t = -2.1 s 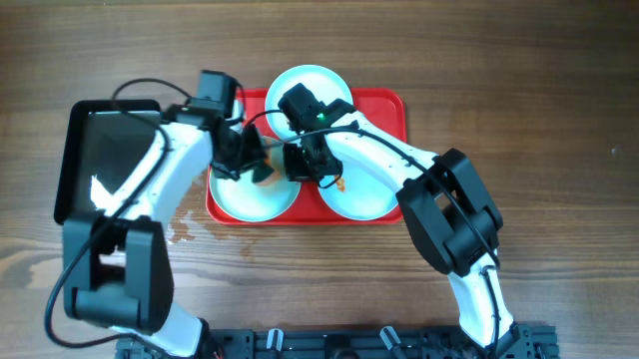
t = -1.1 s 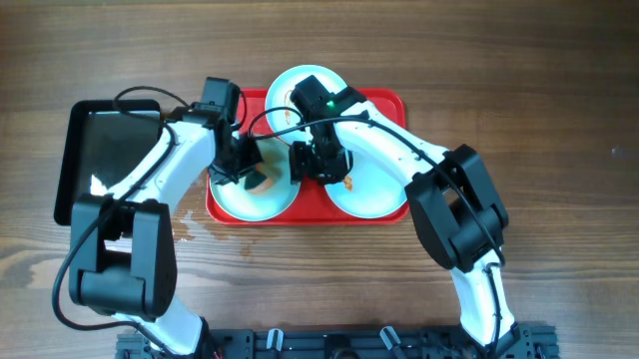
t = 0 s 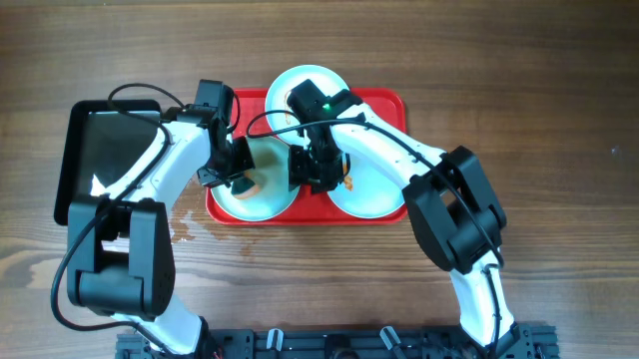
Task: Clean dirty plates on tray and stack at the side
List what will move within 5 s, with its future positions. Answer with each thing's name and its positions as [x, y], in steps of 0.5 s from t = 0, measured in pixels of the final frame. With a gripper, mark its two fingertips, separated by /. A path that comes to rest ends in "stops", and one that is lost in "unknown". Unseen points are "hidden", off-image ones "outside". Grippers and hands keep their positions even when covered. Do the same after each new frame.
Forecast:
light blue plate: [255, 178] [254, 178] [253, 177] [253, 177] [251, 178] [252, 178] [255, 178] [261, 192] stops
orange and green sponge: [244, 183] [219, 174] [193, 166] [193, 166] [195, 166] [202, 164] [212, 160] [250, 158] [249, 158] [229, 162] [221, 164]
robot's left gripper: [239, 173]/[239, 173] [228, 147]/[228, 147] [185, 157]/[185, 157] [186, 158]/[186, 158] [186, 158]/[186, 158] [186, 158]/[186, 158] [202, 156]/[202, 156] [243, 155]/[244, 155] [243, 154]/[243, 154] [223, 153]/[223, 153] [216, 154]/[216, 154]
robot's right gripper: [291, 189]/[311, 192] [273, 203]/[291, 210] [263, 211]/[278, 223] [269, 208]/[279, 217] [274, 212]/[279, 216] [280, 203]/[281, 203] [298, 183]/[299, 183] [303, 182]/[305, 181] [288, 176]/[307, 169] [292, 203]/[320, 212] [275, 221]/[295, 234]

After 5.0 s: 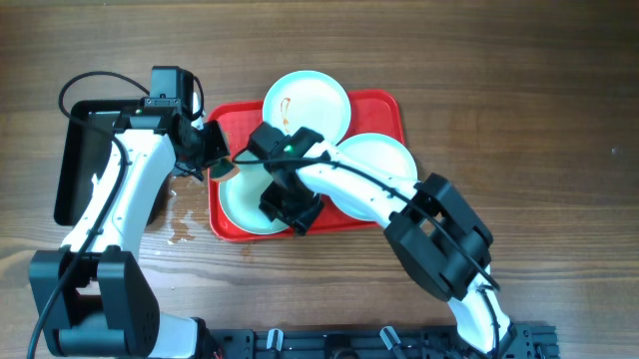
orange and green sponge: [221, 164] [221, 164] [221, 164] [221, 164] [234, 166] [258, 173] [272, 172] [270, 174] [255, 182] [263, 180] [274, 181]
robot's left gripper: [216, 154]/[216, 154] [216, 155]/[216, 155] [216, 155]/[216, 155] [216, 155]/[216, 155] [228, 161]/[228, 161] [261, 170]/[261, 170] [270, 164]/[270, 164] [264, 169]/[264, 169] [248, 178]/[248, 178] [253, 164]/[253, 164] [269, 175]/[269, 175]
robot's right gripper: [275, 221]/[295, 234] [275, 226]/[287, 235] [284, 221]/[292, 226] [295, 212]/[295, 213] [309, 194]/[309, 194] [316, 189]/[317, 189] stops

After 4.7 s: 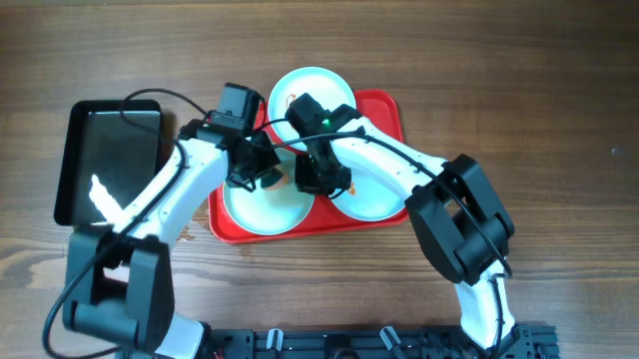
light blue plate: [269, 191] [270, 191] [269, 190] [269, 191] [271, 192] [263, 137] [255, 130] [245, 124] [245, 121] [249, 118] [250, 118]
orange and green sponge: [273, 176] [276, 184] [249, 185] [231, 174] [212, 161] [152, 183] [144, 187] stops
robot's left gripper: [266, 164]/[266, 164] [268, 177]/[268, 177] [238, 178]/[238, 178] [225, 166]/[225, 166] [202, 149]/[202, 149] [135, 175]/[135, 175] [126, 180]/[126, 180] stops
robot's right gripper: [314, 193]/[314, 193] [315, 193]/[315, 193] [314, 193]/[314, 193] [313, 193]/[314, 193] [316, 193]/[316, 193] [310, 128]/[311, 128] [292, 117]/[292, 116] [276, 110]/[276, 109] [276, 106]/[277, 106] [277, 106]/[277, 106] [276, 112]/[276, 111]

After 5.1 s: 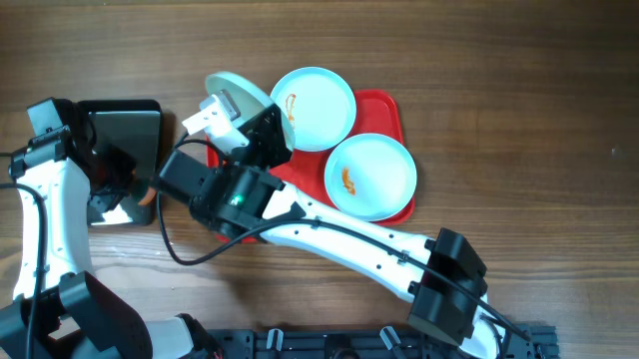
light blue plate: [250, 118] [256, 142] [261, 137] [459, 46] [519, 123] [509, 142] stops
light blue plate: [312, 109] [312, 109] [312, 109] [312, 109] [312, 109] [312, 109] [312, 109] [312, 109] [312, 109] [309, 107] [287, 116]
robot's right gripper: [273, 107]/[274, 107] [283, 125]/[283, 125] [295, 132]/[296, 132] [522, 74]/[522, 74] [558, 150]/[559, 151] [503, 124]/[521, 146] [358, 97]/[379, 100] [343, 101]/[365, 105] [347, 101]/[366, 105] [353, 105]/[355, 105] [329, 115]/[329, 115]

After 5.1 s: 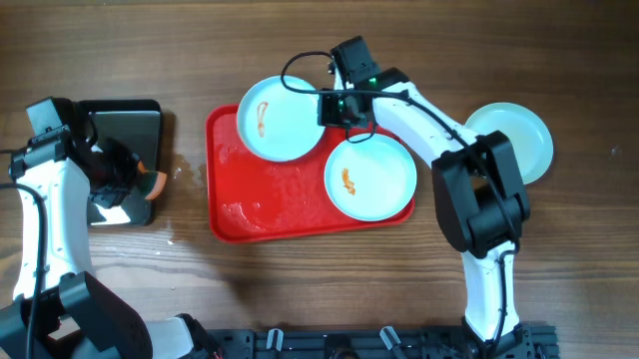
light blue plate: [282, 119] [261, 169] [268, 177] [268, 180] [266, 181] [264, 182] stops
orange and green sponge: [151, 182] [157, 161] [221, 170] [252, 176] [265, 180] [269, 180] [267, 175] [264, 170] [256, 173] [239, 187] [245, 184]
robot's left gripper: [136, 175]/[136, 175] [143, 161]/[143, 161] [212, 167]/[212, 167] [247, 173]/[247, 173] [266, 176]/[266, 176] [251, 186]/[252, 186] [226, 186]/[226, 186] [236, 162]/[236, 162] [266, 170]/[266, 170] [232, 182]/[232, 182] [209, 187]/[209, 187]
robot's right gripper: [322, 119]/[322, 119] [306, 165]/[306, 165] [312, 177]/[312, 177] [314, 180]/[314, 180] [313, 180]/[314, 180] [309, 183]/[309, 183] [309, 184]/[309, 184] [311, 184]/[311, 184] [311, 185]/[312, 185] [311, 185]/[312, 185] [305, 188]/[306, 188]

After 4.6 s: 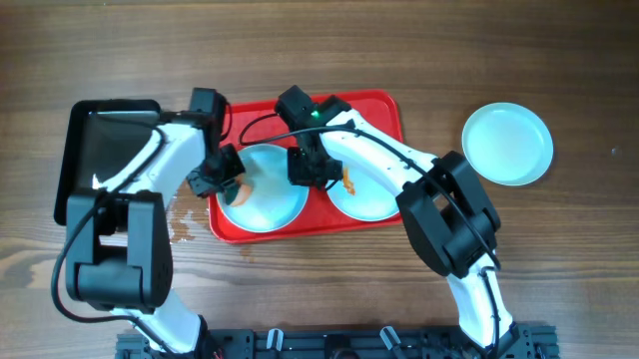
light blue plate: [263, 187] [264, 186] [266, 184] [267, 183] [265, 183] [265, 177] [278, 161] [289, 135] [300, 102] [301, 107] [266, 176]
orange and green sponge: [236, 190] [247, 182] [258, 174] [262, 173] [249, 177] [228, 177] [209, 181] [202, 182] stops
robot's left gripper: [224, 185]/[224, 185] [198, 179]/[198, 179] [229, 158]/[229, 158] [261, 173]/[261, 173] [230, 172]/[230, 172] [218, 172]/[218, 172] [189, 165]/[189, 165] [191, 176]/[191, 176] stops
robot's right gripper: [309, 184]/[309, 184] [309, 186]/[310, 186] [313, 184]/[313, 184] [315, 185]/[315, 185] [314, 185]/[315, 185] [311, 187]/[311, 187] [324, 181]/[325, 181] [335, 91]/[335, 91] [325, 72]/[326, 71] [308, 83]/[308, 83] [289, 140]/[289, 140]

